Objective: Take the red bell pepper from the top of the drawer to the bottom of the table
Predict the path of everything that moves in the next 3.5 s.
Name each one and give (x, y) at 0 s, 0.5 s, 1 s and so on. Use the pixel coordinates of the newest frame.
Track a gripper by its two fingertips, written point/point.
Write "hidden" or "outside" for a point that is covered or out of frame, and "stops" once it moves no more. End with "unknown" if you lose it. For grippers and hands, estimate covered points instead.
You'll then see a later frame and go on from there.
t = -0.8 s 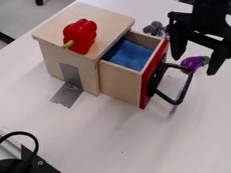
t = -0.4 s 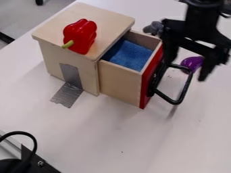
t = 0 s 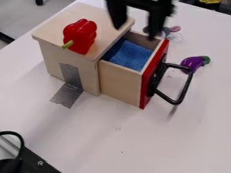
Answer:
red bell pepper: (80, 36) (80, 36) (78, 36) (73, 37) (67, 42) (54, 114) (62, 133) (70, 136)
black robot gripper: (117, 29)/(151, 39) (84, 23)/(114, 32) (63, 25)/(89, 33) (60, 36)/(85, 44) (55, 40)/(83, 50) (45, 111)/(69, 124) (53, 130)/(76, 142) (58, 125)/(84, 139)

